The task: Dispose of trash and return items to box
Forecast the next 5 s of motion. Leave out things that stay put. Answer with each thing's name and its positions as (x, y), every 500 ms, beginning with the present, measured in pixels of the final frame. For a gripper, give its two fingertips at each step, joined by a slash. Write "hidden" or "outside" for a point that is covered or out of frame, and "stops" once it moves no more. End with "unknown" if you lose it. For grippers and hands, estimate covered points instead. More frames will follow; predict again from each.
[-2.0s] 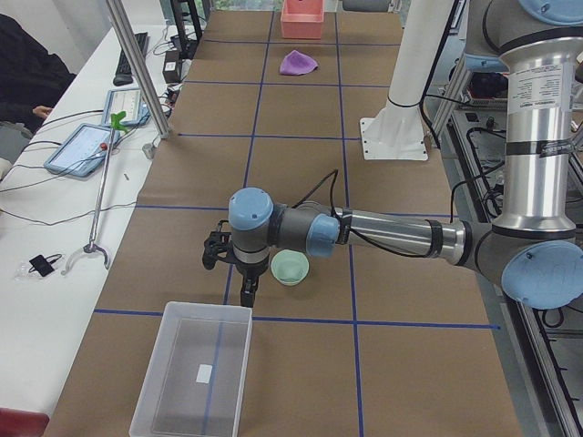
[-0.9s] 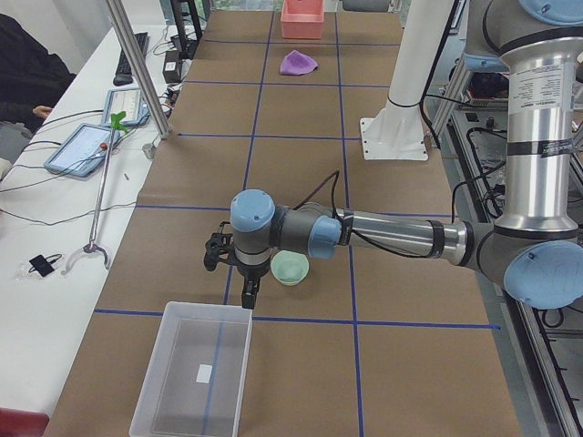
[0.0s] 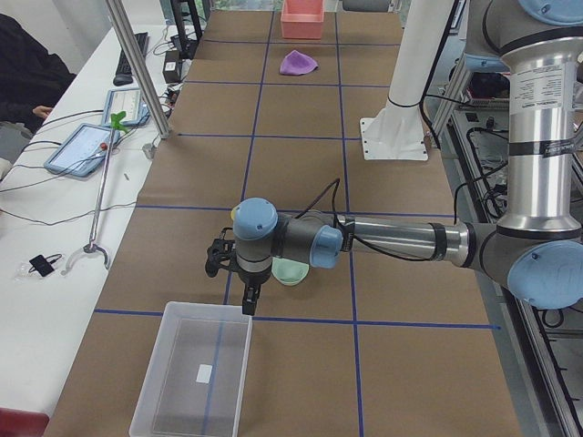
yellow cup: (242, 220) hidden hidden (242, 220) (242, 220) (242, 220) (242, 220) (239, 219) (236, 217) (230, 229) (219, 271)
left gripper: (248, 315)/(249, 308) (239, 306)/(241, 299) (240, 274)/(241, 266) (241, 241)/(242, 232) (244, 239)/(244, 230) (247, 236)/(246, 228) (249, 234)/(248, 226) (245, 235)/(244, 226) (241, 235)/(240, 226) (231, 251)/(232, 241) (212, 296)/(215, 286)

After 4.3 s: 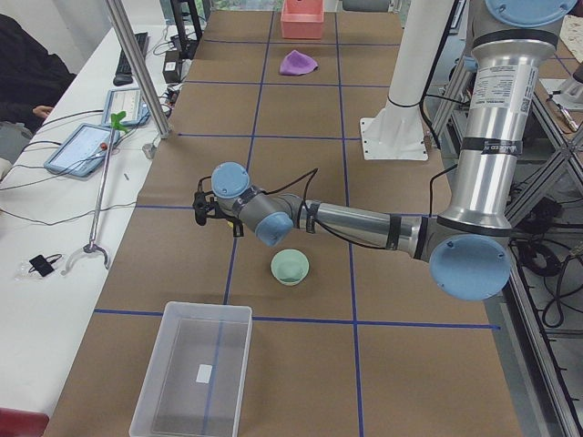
yellow cup: (234, 216) (222, 257) (211, 298) (203, 328) (207, 331) (211, 333) (216, 336) (221, 338) stops
left gripper: (238, 236)/(238, 227) (219, 281)/(221, 271) (199, 326)/(203, 315) (188, 359)/(193, 347) (195, 360)/(199, 348) (202, 362)/(205, 349) (208, 363)/(211, 350) (213, 363)/(215, 351) (211, 362)/(214, 349) (203, 328)/(204, 317) (217, 298)/(216, 289)

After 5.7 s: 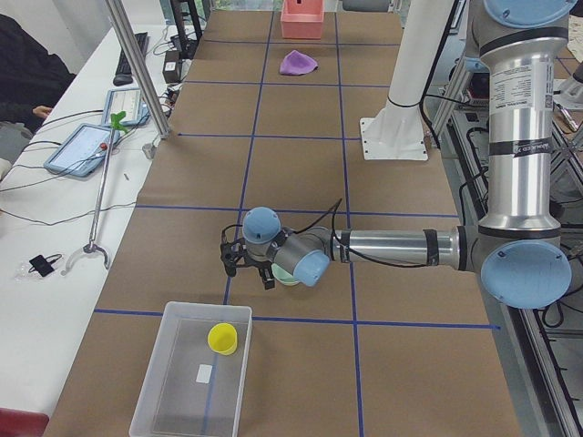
pale green bowl: (290, 267) (290, 267) (290, 267) (290, 267) (294, 256) (292, 247) (253, 250) (213, 252) hidden hidden hidden
left gripper: (270, 289)/(270, 279) (280, 291)/(279, 281) (290, 293)/(289, 283) (300, 295)/(298, 286) (297, 282)/(296, 274) (290, 271)/(290, 265) (248, 277)/(249, 269) (206, 283)/(208, 274) (190, 308)/(193, 298) (188, 341)/(190, 331) (185, 375)/(187, 365)

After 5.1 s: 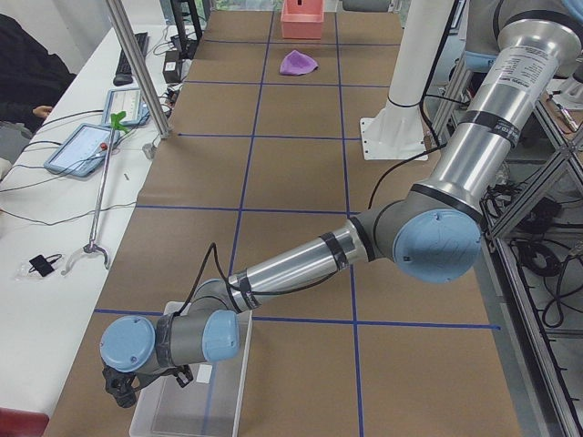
pale green bowl: hidden hidden hidden hidden (189, 371) (193, 378) (199, 385) stops
left gripper: (184, 385)/(186, 375) (185, 396)/(189, 387) (191, 400)/(196, 391) (199, 400)/(204, 392) (207, 400)/(212, 392) (212, 407)/(217, 398) (216, 413)/(220, 403) (190, 369)/(196, 360) (168, 330)/(175, 322) (171, 313)/(179, 306) (175, 296)/(182, 289)

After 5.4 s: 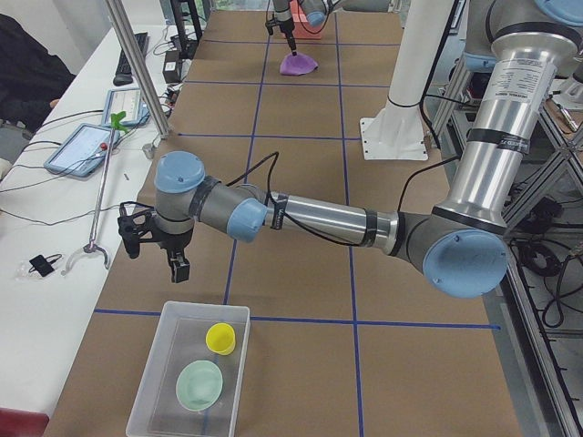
purple cloth: (298, 64) (294, 58) (291, 52) (290, 41) (295, 21) (299, 3) (300, 8) (300, 13) stops
left gripper: (178, 282)/(185, 276) (181, 284)/(188, 277) (184, 285)/(191, 279) (192, 284)/(198, 278) (211, 279)/(215, 272) (229, 275)/(231, 269) (229, 283)/(231, 277) (230, 292)/(232, 285) (237, 301)/(238, 294) (253, 310)/(253, 303) (268, 319)/(268, 311)
right gripper: (294, 56)/(295, 53) (291, 48)/(292, 46) (288, 41)/(290, 39) (286, 36)/(288, 34) outside outside outside outside outside outside outside

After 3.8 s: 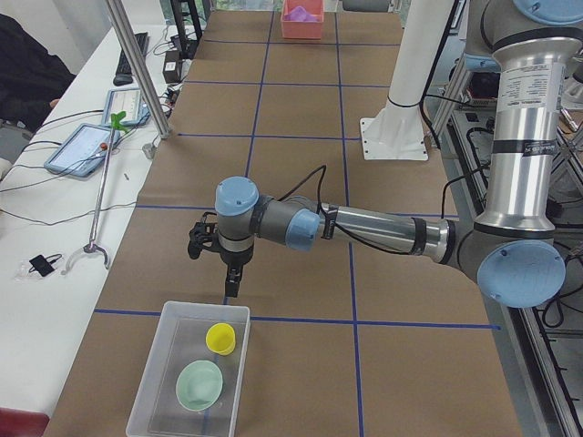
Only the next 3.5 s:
left gripper: (230, 297)/(232, 290) (246, 306)/(247, 299) (262, 315)/(262, 308) (269, 320)/(269, 312) stops

